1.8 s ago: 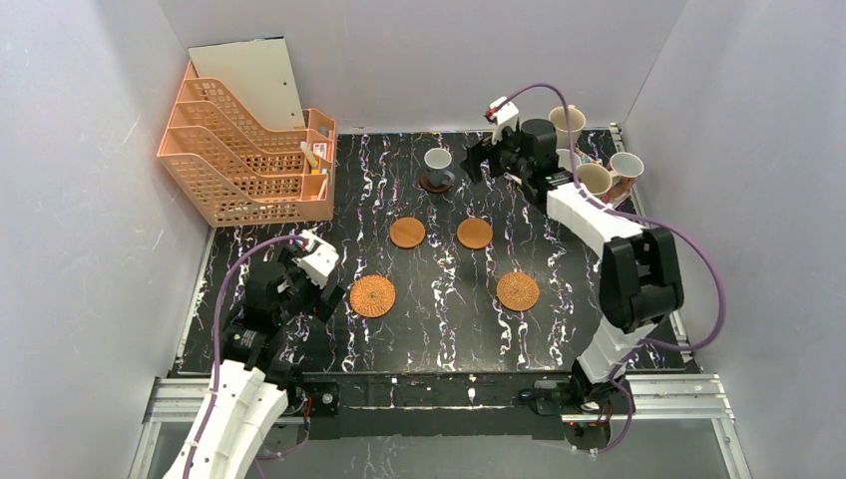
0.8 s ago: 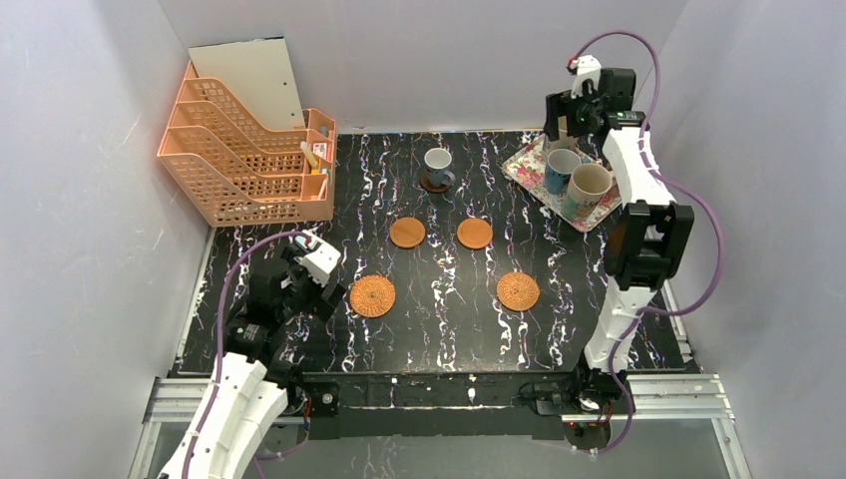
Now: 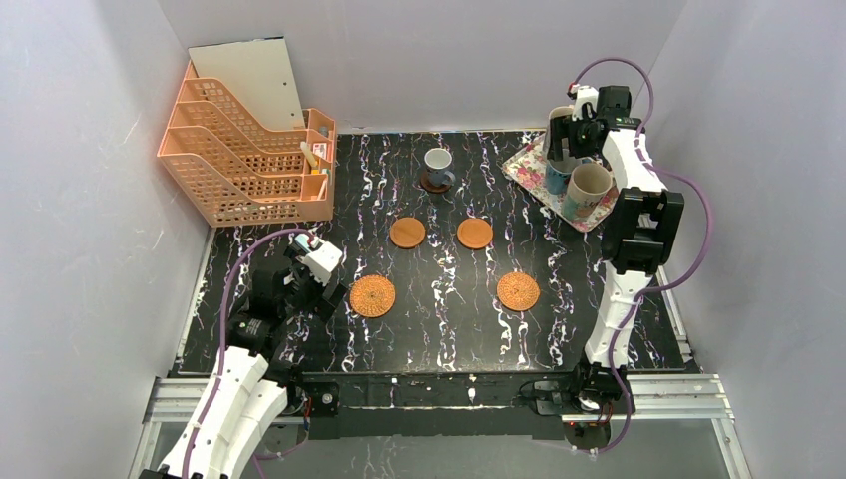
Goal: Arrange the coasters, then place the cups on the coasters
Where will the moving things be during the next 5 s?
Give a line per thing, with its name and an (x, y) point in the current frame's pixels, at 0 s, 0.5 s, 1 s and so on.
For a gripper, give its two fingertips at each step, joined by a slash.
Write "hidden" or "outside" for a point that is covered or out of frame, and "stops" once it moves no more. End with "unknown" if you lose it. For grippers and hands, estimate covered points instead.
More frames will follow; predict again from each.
blue mug with white interior: (559, 171) (558, 171) (554, 168) (543, 165) (537, 164) stops
right gripper: (554, 159)/(575, 156) (564, 159)/(577, 158) (567, 158)/(575, 158) (558, 157)/(566, 157) (546, 160)/(560, 160) (540, 159)/(561, 157) (540, 157)/(559, 151) (549, 176)/(535, 162) (541, 180)/(531, 164) (532, 185)/(522, 170) (526, 185)/(517, 172)

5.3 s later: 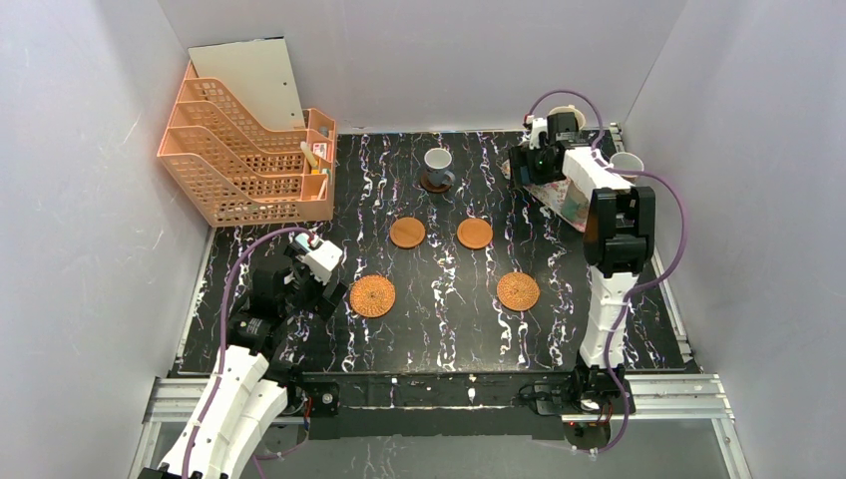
right gripper: (521, 187)/(512, 172) (524, 188)/(513, 173) (526, 187)/(515, 175) (528, 184)/(518, 175) (532, 182)/(522, 174) (534, 181)/(526, 173) (537, 180)/(530, 172) (538, 178)/(532, 171) stops

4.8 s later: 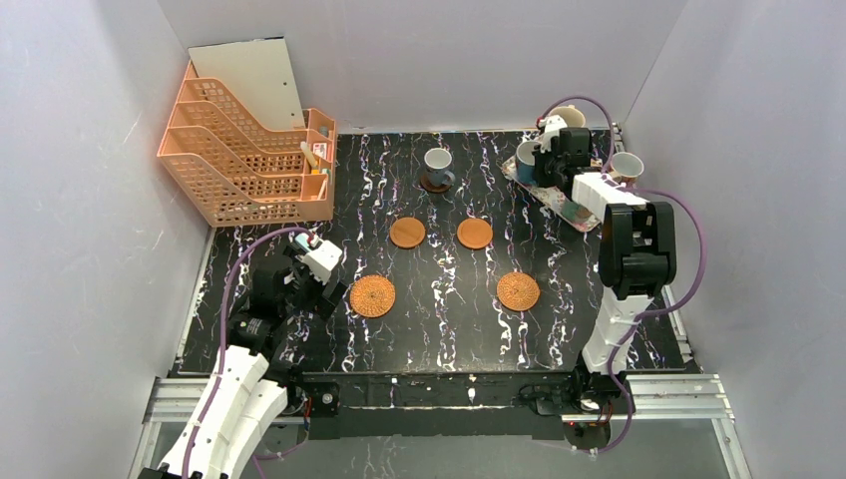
blue mug with white interior: (530, 163) (531, 144) (527, 146) (517, 147) (471, 175) (430, 210) (423, 214) (411, 206) (410, 210) stops
left gripper: (297, 253)/(345, 286) (294, 251)/(343, 285) (290, 247)/(342, 281) (284, 246)/(339, 279) (281, 246)/(336, 279) (279, 247)/(336, 278) (275, 247)/(333, 277) stops
right gripper: (541, 180)/(537, 173) (542, 165)/(538, 158) (538, 167)/(535, 159) (527, 167)/(527, 159) (486, 193)/(487, 185) (446, 224)/(447, 216) (439, 227)/(440, 220) (427, 218)/(428, 210) (424, 222)/(426, 214) stops

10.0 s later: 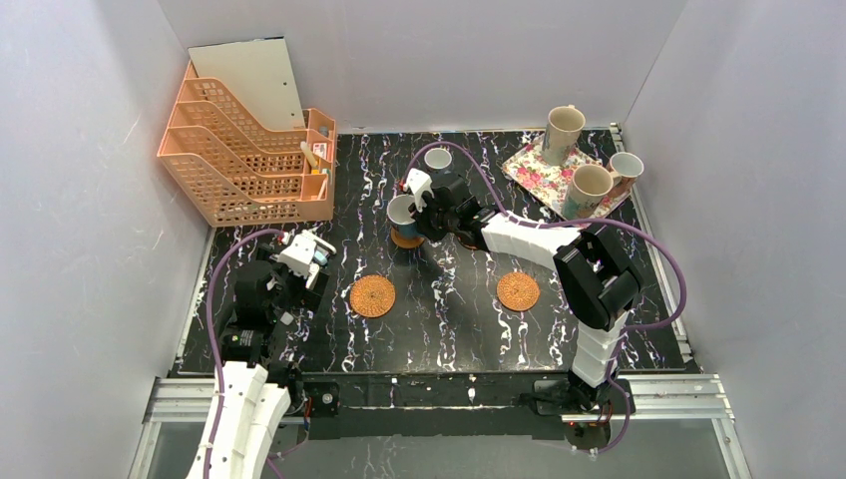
right gripper: (418, 229)/(420, 221) (418, 229)/(420, 221) (418, 229)/(421, 221) (420, 229)/(422, 221) (422, 229)/(424, 221) (422, 230)/(424, 221) (423, 231)/(423, 221) (425, 235)/(421, 220) (427, 239)/(419, 220) (430, 239)/(415, 216) (456, 215)/(445, 193)

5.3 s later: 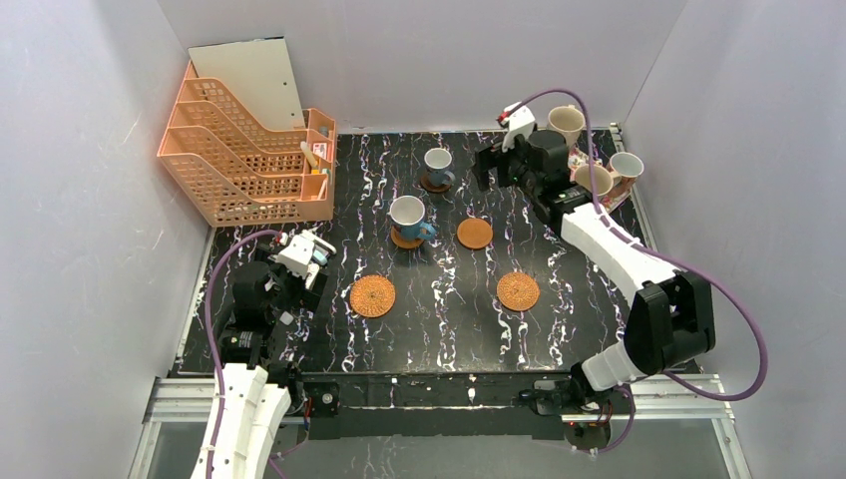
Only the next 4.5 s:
right gripper: (482, 189)/(477, 171) (481, 197)/(476, 182) (467, 213)/(463, 209) (455, 227)/(452, 223) (448, 231)/(446, 226) (442, 234)/(439, 229) (438, 232)/(436, 227) (436, 230)/(433, 225) (486, 207)/(478, 193) (536, 185)/(523, 162)

